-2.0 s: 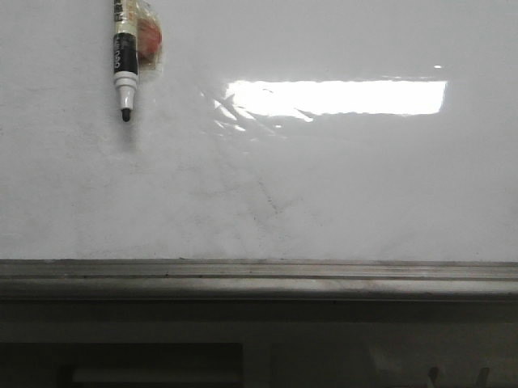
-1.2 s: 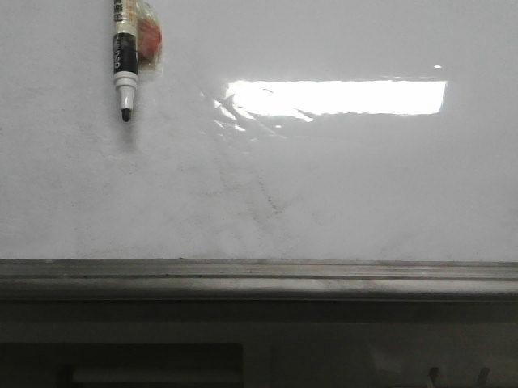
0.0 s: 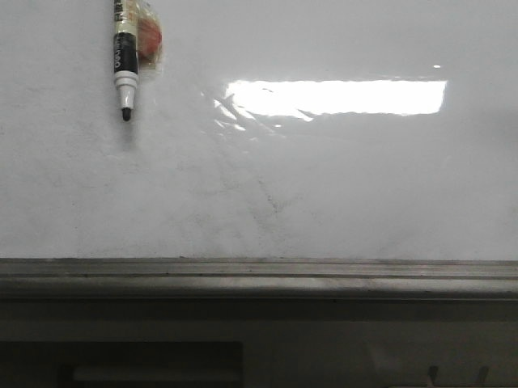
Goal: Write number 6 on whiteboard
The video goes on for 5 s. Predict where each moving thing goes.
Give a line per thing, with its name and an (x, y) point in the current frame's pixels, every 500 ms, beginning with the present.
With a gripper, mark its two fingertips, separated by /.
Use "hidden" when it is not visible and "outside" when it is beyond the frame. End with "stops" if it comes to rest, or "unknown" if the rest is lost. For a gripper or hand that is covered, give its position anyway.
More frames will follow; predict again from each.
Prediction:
black whiteboard marker with taped red magnet: (130, 48) (130, 48) (131, 48) (122, 43) (131, 43) (186, 64) (241, 86) (286, 61) (323, 28) (373, 86) (369, 83)
left gripper: outside (18, 37)/(0, 53) (124, 49)/(68, 68) (141, 43)/(104, 49) (146, 48)/(115, 46) (198, 77)/(163, 72) (250, 107)/(212, 98) (282, 125)/(241, 113) outside outside outside
right gripper: outside outside outside outside outside outside outside (317, 28)/(338, 65) outside (432, 57)/(455, 76) (407, 34)/(428, 52)

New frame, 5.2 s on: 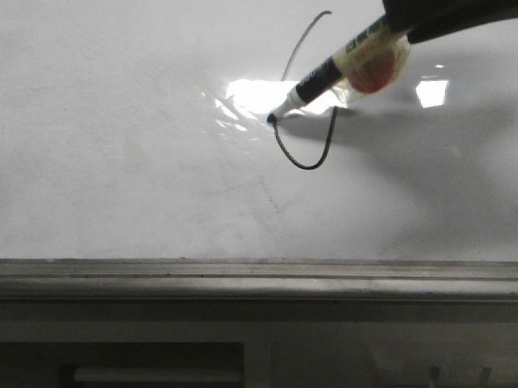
black whiteboard marker with taped red magnet: (352, 66) (340, 57) (328, 49) (248, 34) (152, 18) (119, 29) (128, 57) (124, 53) stops
left gripper: outside outside (340, 71)/(293, 58) (274, 46)/(232, 39) (192, 16)/(157, 16) (155, 32)/(120, 36) (146, 81)/(110, 84) (179, 59)/(100, 80) outside outside outside

